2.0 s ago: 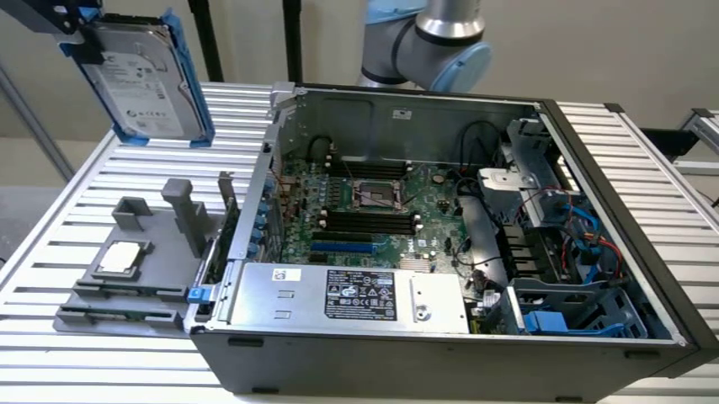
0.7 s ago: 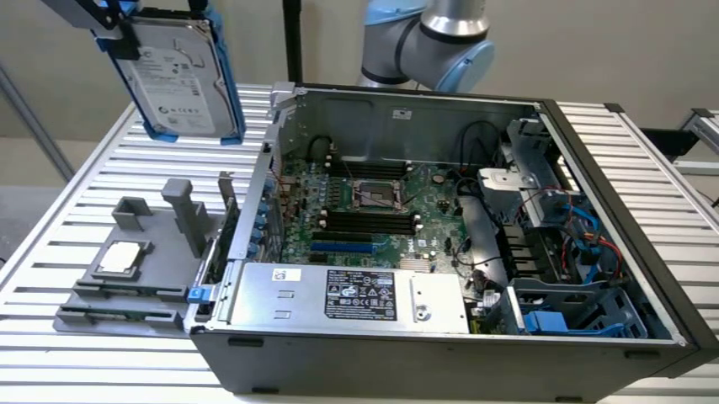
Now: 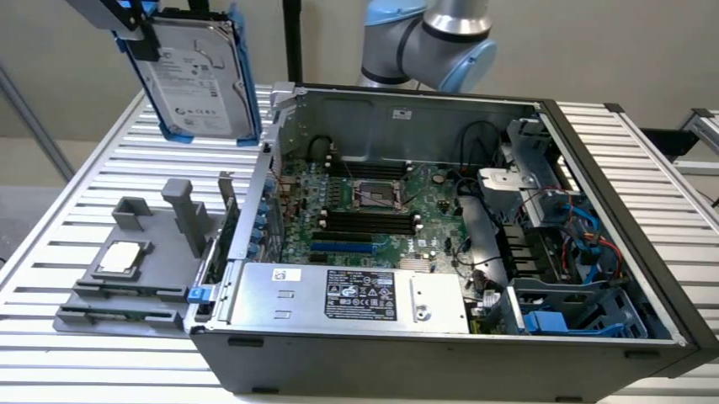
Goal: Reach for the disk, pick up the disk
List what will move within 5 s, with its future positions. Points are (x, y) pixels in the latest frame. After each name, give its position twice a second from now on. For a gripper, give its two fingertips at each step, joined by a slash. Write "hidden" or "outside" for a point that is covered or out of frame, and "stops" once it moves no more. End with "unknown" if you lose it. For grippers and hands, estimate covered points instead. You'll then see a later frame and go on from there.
hard drive in blue caddy: (194, 80) (208, 80) (222, 82) (238, 85) (254, 88) (274, 92) (295, 98) (317, 103) (342, 110) (368, 117) (394, 126)
gripper: (158, 41)/(150, 56) (173, 42)/(166, 57) (187, 42)/(181, 57) (204, 45)/(197, 60) (222, 49)/(216, 64) (242, 54)/(237, 70) (264, 60)/(260, 76) (286, 65)/(283, 82) (310, 71)/(307, 89) (334, 78)/(333, 97) (358, 86)/(357, 105)

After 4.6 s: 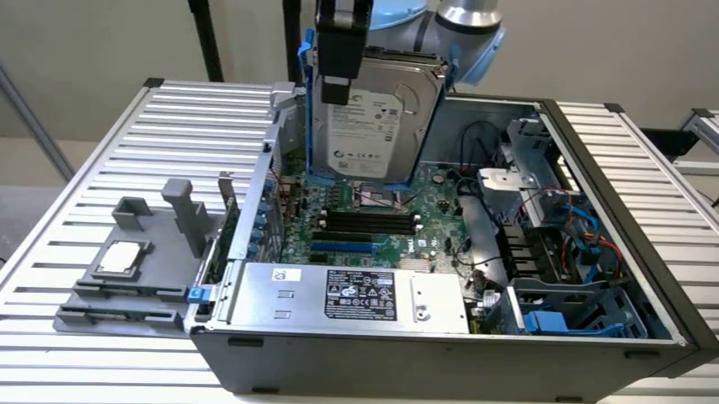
hard drive in blue caddy: (373, 119) (399, 128) (426, 136) (452, 145) (478, 154) (501, 160) (530, 173) (557, 184) (584, 194) (602, 199) (620, 205)
gripper: (339, 80)/(337, 98) (363, 88)/(363, 107) (388, 96)/(389, 116) (414, 104)/(416, 125) (441, 113)/(445, 135) (469, 123)/(474, 146) (499, 133)/(506, 156) (531, 143)/(539, 168) (564, 153)/(575, 179) (599, 162)/(611, 189) (633, 168)/(647, 195)

